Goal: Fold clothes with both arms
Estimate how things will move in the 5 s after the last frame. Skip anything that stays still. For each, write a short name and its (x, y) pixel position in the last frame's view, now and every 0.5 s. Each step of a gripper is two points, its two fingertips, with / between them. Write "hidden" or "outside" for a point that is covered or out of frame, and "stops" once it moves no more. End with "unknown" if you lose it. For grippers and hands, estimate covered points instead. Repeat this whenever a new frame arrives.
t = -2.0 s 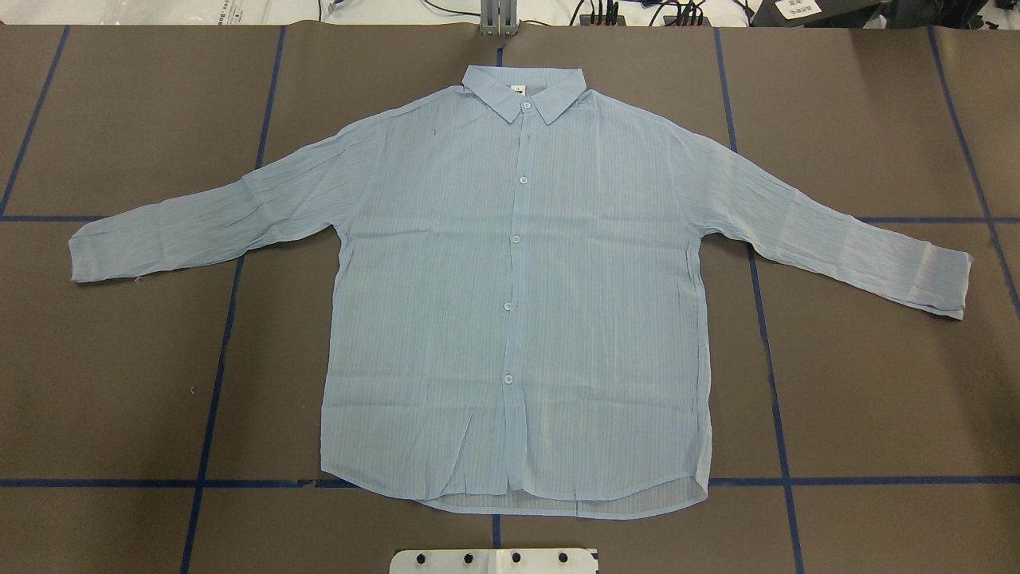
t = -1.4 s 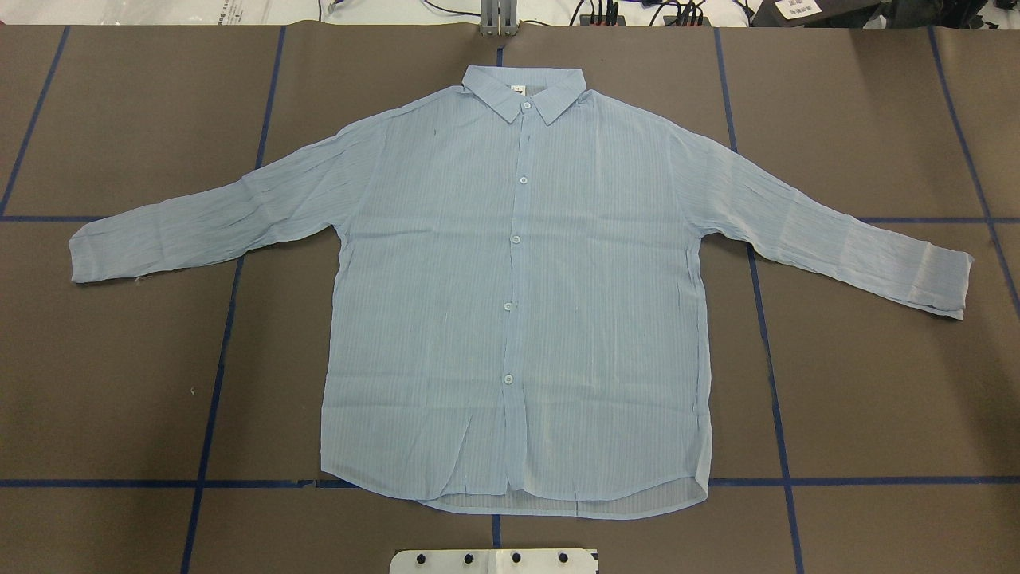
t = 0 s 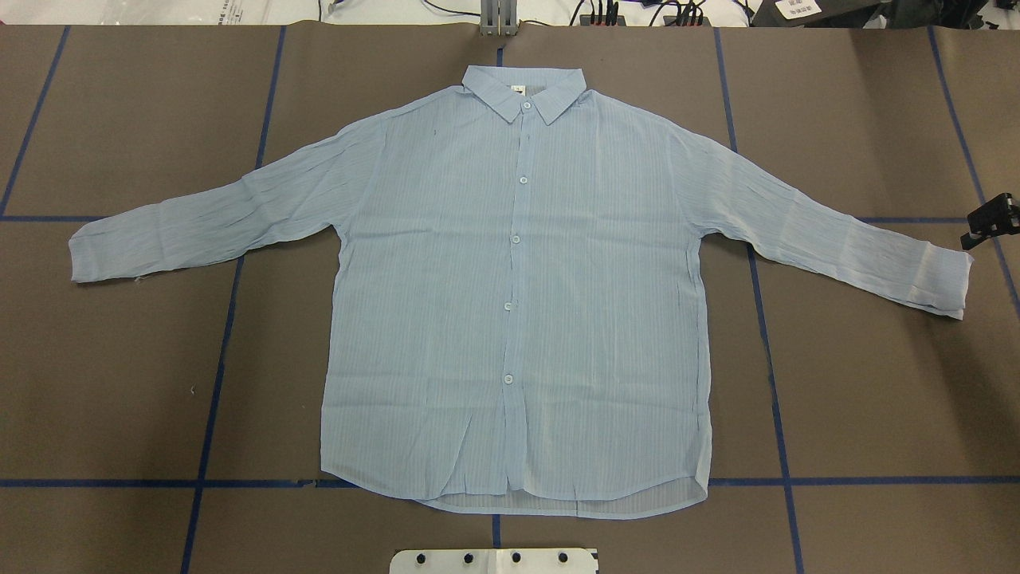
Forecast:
light blue shirt: (520, 287) (520, 287) (520, 287) (520, 287) (520, 287) (520, 287) (520, 287) (510, 288) (498, 289) (491, 290) (484, 292)
robot's right gripper: (962, 239)/(1013, 246) (962, 242)/(1010, 249) (941, 247)/(985, 256) (941, 251)/(983, 260) (944, 255)/(981, 262) (956, 258)/(961, 259) (940, 234)/(941, 234) (815, 221)/(816, 221) (586, 193)/(586, 193) (453, 176)/(453, 176) (440, 180)/(441, 181)

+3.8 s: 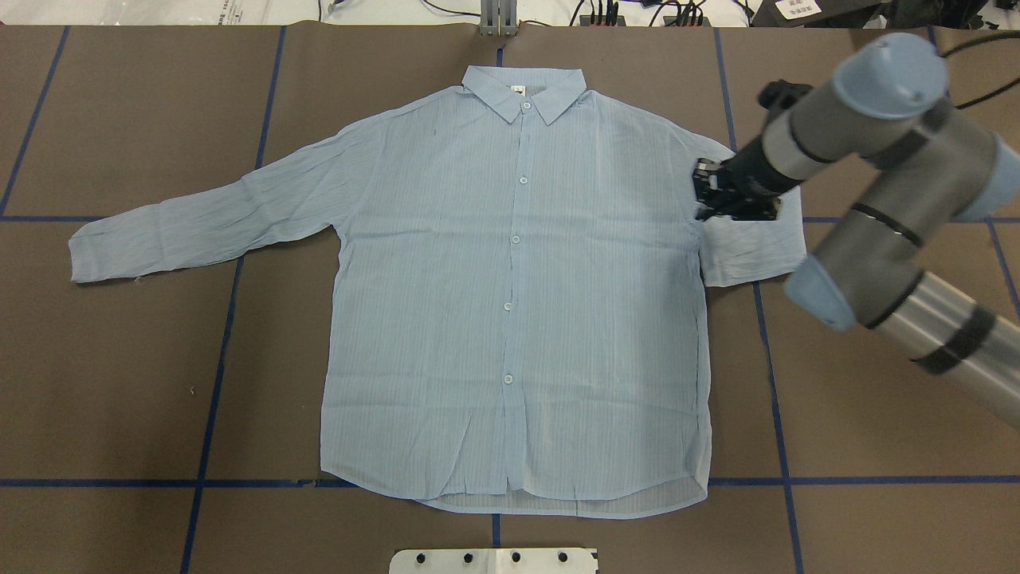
robot's left gripper: outside outside outside outside outside/(33, 207) (55, 223)/(100, 226) (74, 236)/(108, 239) (72, 237)/(106, 239) (69, 234)/(101, 236) (72, 234)/(95, 235) (87, 231)/(87, 231)
robot's right gripper: (665, 210)/(665, 210) (478, 174)/(478, 174) (442, 179)/(442, 179) (412, 172)/(440, 195) (411, 160)/(459, 201) (458, 172)/(507, 212) (465, 174)/(513, 214) stops

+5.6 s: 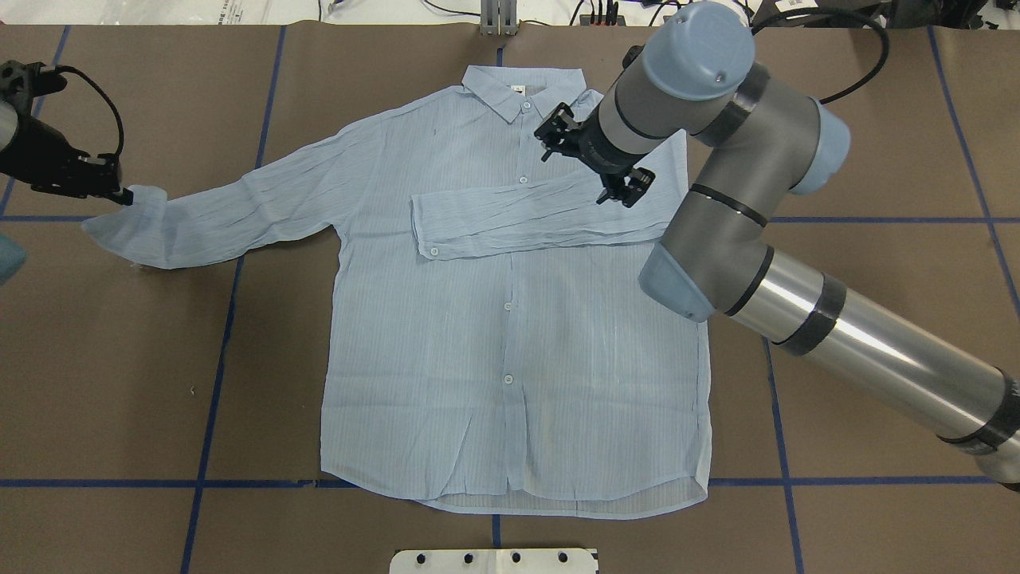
light blue shirt: (486, 292) (501, 293) (514, 295) stops
robot's left gripper: (133, 201)/(133, 201) (317, 186)/(317, 186) (487, 178)/(487, 177) (569, 192)/(570, 191) (584, 206)/(610, 189) (487, 239)/(524, 220) (394, 229)/(429, 220) (374, 226)/(409, 218) stops
robot's right gripper: (546, 159)/(596, 197) (648, 145)/(702, 172) (727, 139)/(784, 157) (742, 140)/(799, 157) (740, 145)/(797, 163) (678, 215)/(733, 240) (641, 380)/(697, 409) (657, 457)/(714, 484) (674, 464)/(716, 484) (700, 475)/(707, 479) (705, 478)/(706, 478)

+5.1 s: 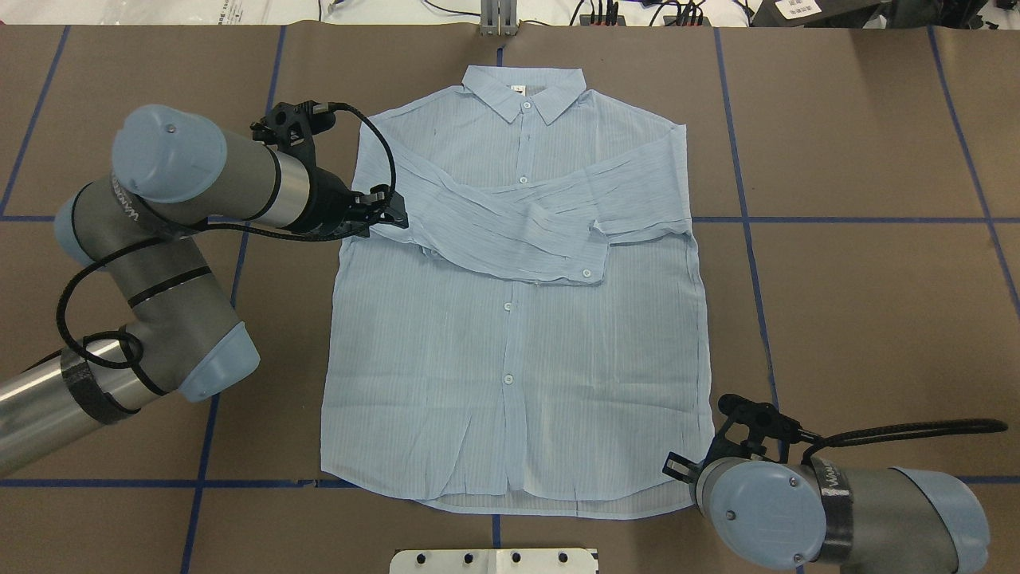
light blue shirt: (518, 297) (518, 297) (518, 297) (518, 297) (518, 297) (518, 297) (518, 297) (517, 302) (518, 326) (518, 336) (517, 313)
robot's left gripper: (370, 231)/(405, 222) (347, 287)/(383, 277) (351, 415)/(391, 403) (323, 471)/(363, 458) (313, 475)/(351, 463) (317, 474)/(348, 464) (330, 467)/(336, 465) (324, 466)/(324, 466) (319, 518)/(320, 518) (326, 518)/(326, 518) (315, 391)/(315, 390)
robot's right gripper: (705, 477)/(706, 478) (710, 472)/(711, 473) (712, 476)/(713, 476) (712, 475)/(713, 475) (710, 473)/(711, 473) (710, 473)/(711, 473) (710, 472)/(711, 473) (712, 475)/(713, 475) (730, 506)/(731, 507) (731, 497)/(732, 498) (726, 388)/(727, 389)

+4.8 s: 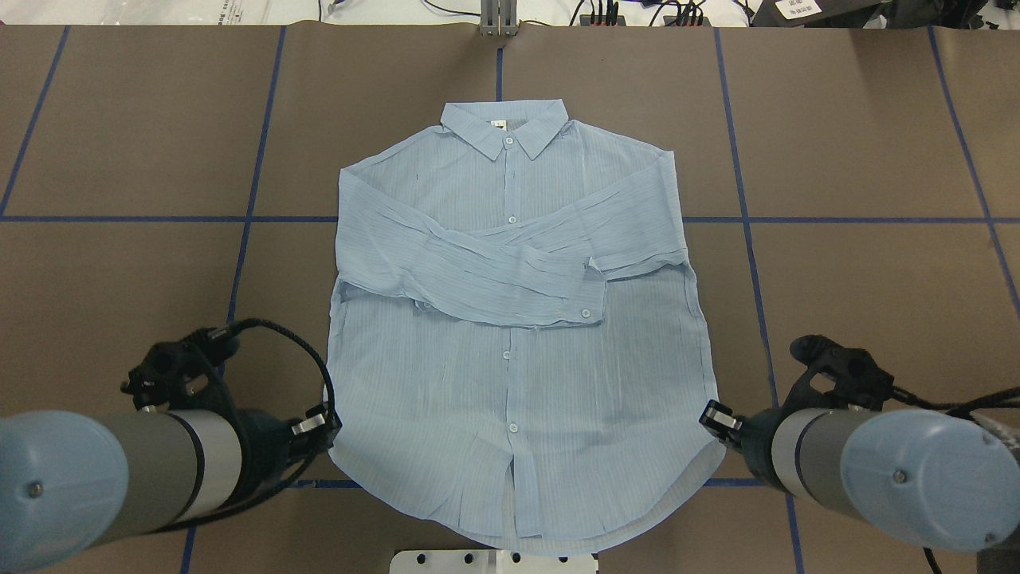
light blue shirt: (518, 332) (515, 290) (513, 251) (510, 238) (509, 227) stops
robot's left gripper: (325, 445)/(326, 445) (312, 330)/(312, 330) (323, 244)/(324, 244) (327, 172)/(327, 172) (337, 149)/(337, 149) (342, 151)/(342, 151) (340, 154)/(340, 153) (341, 154)/(341, 154) (336, 152)/(349, 146) (332, 146)/(345, 139) (330, 144)/(343, 137)
robot's right gripper: (726, 440)/(727, 441) (733, 340)/(734, 341) (715, 261)/(716, 261) (698, 197)/(699, 197) (686, 158)/(686, 158) (683, 151)/(683, 151) (681, 149)/(682, 150) (679, 151)/(681, 153) (665, 143)/(693, 162) (668, 212)/(716, 245) (675, 254)/(716, 293)

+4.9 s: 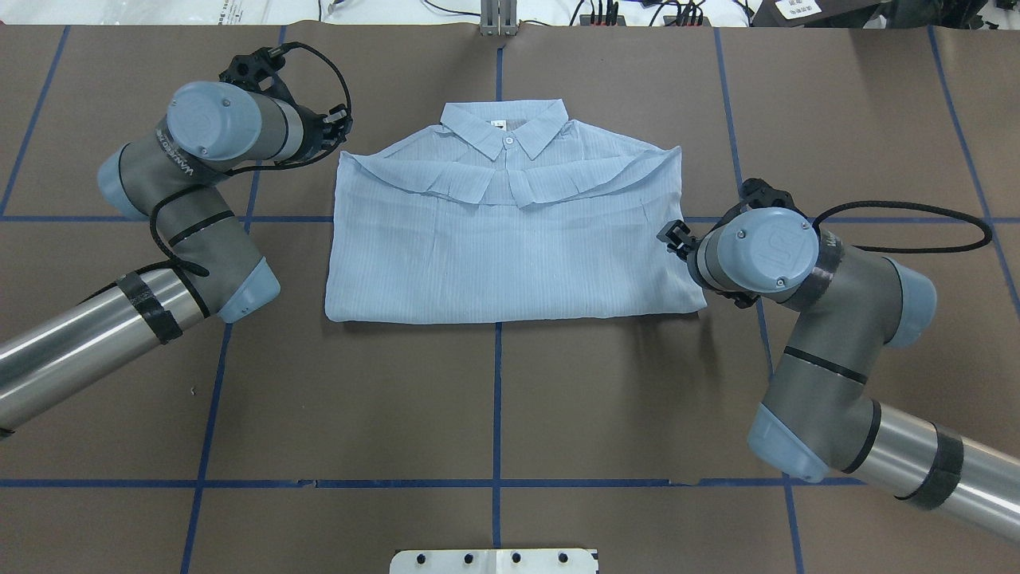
light blue shirt: (510, 225) (509, 225) (509, 225) (512, 228) (548, 273) (605, 360) (623, 405) stops
robot's left gripper: (330, 144)/(343, 137) (330, 143)/(342, 136) (330, 142)/(342, 135) (329, 143)/(342, 136) (343, 133)/(355, 126) (365, 155)/(378, 146) (376, 205)/(391, 191) (378, 294)/(398, 275) (382, 351)/(405, 329) (413, 370)/(435, 350) (419, 356)/(420, 355)
robot's right gripper: (675, 251)/(717, 290) (686, 274)/(718, 307) (687, 290)/(702, 306) (692, 303)/(692, 304) (725, 378)/(726, 378) outside outside (680, 459)/(740, 507) (683, 286)/(736, 327) (703, 256)/(755, 296) (707, 251)/(759, 291)

